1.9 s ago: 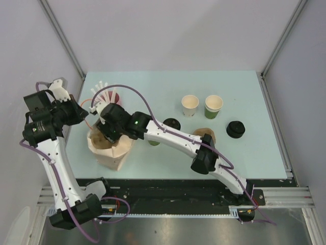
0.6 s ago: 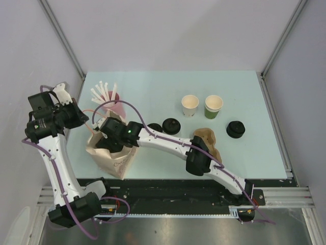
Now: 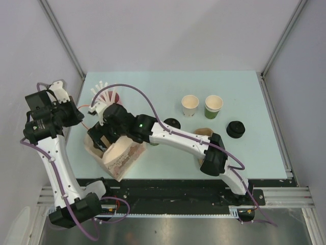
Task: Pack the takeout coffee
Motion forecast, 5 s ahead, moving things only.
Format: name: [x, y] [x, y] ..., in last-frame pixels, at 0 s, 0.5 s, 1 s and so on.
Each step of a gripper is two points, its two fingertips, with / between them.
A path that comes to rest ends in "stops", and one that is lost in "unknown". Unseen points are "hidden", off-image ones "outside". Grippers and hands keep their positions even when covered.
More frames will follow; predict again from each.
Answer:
paper bag with orange handles: [114, 149] [105, 143] [105, 143] [105, 142] [105, 142] [105, 142] [105, 142] [105, 142] [105, 142] [106, 142] [109, 141]
robot's left gripper: [83, 115]/[83, 115] [79, 115]/[79, 115] [82, 116]/[82, 116] [85, 119]/[85, 119] [85, 119]/[85, 119] [89, 117]/[89, 117] [81, 116]/[91, 115] [71, 125]/[86, 126] [75, 135]/[90, 138] [82, 138]/[93, 141] [90, 138]/[92, 139]
robot's right gripper: [96, 146]/[108, 131] [89, 129]/[103, 117] [96, 108]/[113, 98] [153, 102]/[173, 96] [174, 108]/[189, 104] [169, 120]/[179, 116] [173, 120]/[181, 114] [172, 123]/[177, 118] [173, 121]/[175, 120] [174, 122]/[174, 121] [179, 119]/[179, 119]

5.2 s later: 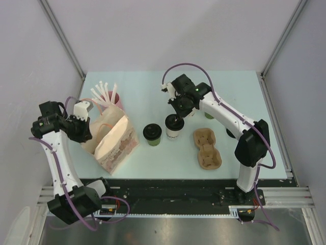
paper bag with orange handles: [110, 140] [112, 137] [115, 134] [121, 134] [126, 134] [132, 134] [134, 132] [134, 133] [134, 134] [134, 136] [135, 137]
white cup with black lid: [174, 126] [175, 117] [176, 108] [180, 107] [183, 106] [186, 103] [173, 92] [154, 99] [138, 108] [142, 119] [144, 131]
green cup with black lid: [152, 134] [152, 134] [153, 134] [158, 135] [162, 136] [168, 136] [170, 134] [169, 133] [169, 133] [171, 135] [171, 137]
robot's left gripper: [92, 137]/[92, 137] [90, 132]/[90, 132] [97, 130]/[97, 130] [103, 131]/[103, 131] [109, 129]/[109, 129] [118, 128]/[118, 128] [118, 126]/[118, 126] [112, 120]/[116, 123] [110, 122]/[113, 124] [114, 124]/[114, 124] [114, 125]/[114, 125]
robot's right gripper: [180, 117]/[180, 117] [183, 110]/[183, 110] [184, 100]/[184, 100] [188, 100]/[188, 100] [192, 98]/[192, 98] [193, 96]/[193, 96] [186, 82]/[186, 82] [155, 84]/[155, 84] [146, 100]/[146, 100] [148, 109]/[148, 109] [147, 125]/[147, 125]

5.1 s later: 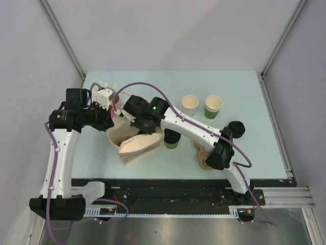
robot's right gripper: [150, 129]/[150, 129] [150, 127]/[150, 126] [146, 128]/[150, 121] [139, 120]/[146, 110] [127, 107]/[139, 96] [160, 86]/[176, 80] [180, 120]/[193, 117] [173, 128]/[184, 124] [160, 126]/[169, 126] [162, 130]/[168, 129] [165, 131]/[168, 131]

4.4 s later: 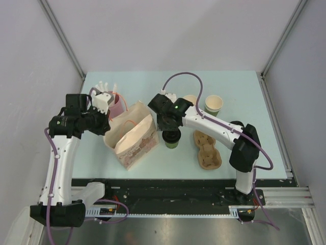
paper bag with orange handles: [131, 135] [131, 135] [131, 135] [132, 135] [133, 134] [136, 135] [136, 135] [136, 136] [137, 140] stops
green cup with black lid: [172, 137] [173, 137] [174, 135] [174, 129] [173, 110] [163, 100] [142, 111] [124, 122] [124, 130] [124, 133] [126, 130]
robot's left gripper: [110, 128]/[110, 128] [110, 128]/[110, 128] [110, 127]/[110, 127] [110, 127]/[110, 127] [113, 127]/[113, 127] [117, 126]/[117, 126] [116, 123]/[117, 124] [108, 119]/[113, 121] [110, 129]/[114, 131] [114, 132]/[114, 132] [115, 132]/[115, 132]
robot's right gripper: [162, 129]/[169, 129] [164, 131]/[168, 130] [168, 131]/[168, 131] [169, 127]/[169, 127] [169, 111]/[169, 111] [160, 99]/[160, 99] [128, 108]/[128, 108] [124, 122]/[124, 122] [122, 133]/[122, 133] [120, 135]/[120, 135] [121, 129]/[121, 129]

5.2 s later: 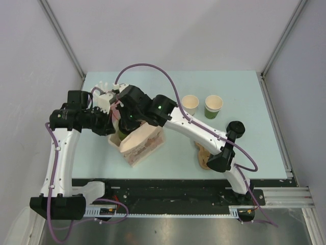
paper bag with orange handles: [136, 139] [134, 141] [137, 143] [139, 141] [140, 141] [140, 134] [140, 129] [141, 128] [140, 128] [138, 127] [136, 125]
white cup with black lid: hidden hidden hidden [150, 145] [153, 144] [152, 136] [148, 131] [146, 129] [146, 129] hidden hidden
green cup with black lid: [127, 129] [124, 131] [126, 137] [132, 144] [134, 146] [131, 140] [132, 138] [131, 137] [130, 137] [128, 136] hidden
robot's left gripper: [115, 131]/[115, 131] [115, 132]/[115, 132] [113, 130]/[113, 130] [114, 126]/[114, 126] [115, 125]/[115, 125] [121, 121]/[121, 121] [123, 130]/[123, 130] [123, 127]/[124, 128] [119, 120]/[126, 125] [115, 117]/[125, 124] [108, 111]/[119, 117]
robot's right gripper: [123, 125]/[123, 125] [121, 132]/[121, 132] [123, 140]/[123, 140] [129, 148]/[129, 148] [129, 151]/[134, 144] [126, 146]/[135, 138] [124, 91]/[137, 87] [147, 93]/[162, 90] stops

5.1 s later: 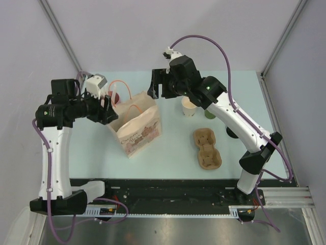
white wrapped straw: hidden hidden [102, 103] [102, 103] [102, 103] [102, 103] [102, 103] [102, 103] [102, 103] [98, 100] [87, 76]
robot's left gripper: [106, 111]/[118, 116] [106, 107]/[118, 113] [92, 92]/[106, 95] [80, 80]/[94, 80] [79, 76]/[91, 75] [89, 79]/[94, 79] [85, 94]/[94, 93] [92, 100]/[96, 100] [95, 99]/[95, 99] [90, 94]/[90, 94] [74, 73]/[74, 73]
robot's right gripper: [149, 93]/[164, 91] [147, 92]/[162, 90] [148, 90]/[163, 89] [149, 93]/[164, 91] [161, 90]/[176, 90] [170, 101]/[185, 101] [178, 108]/[194, 108] [179, 108]/[194, 109] [179, 108]/[194, 108] [178, 105]/[193, 105] [174, 104]/[189, 104]

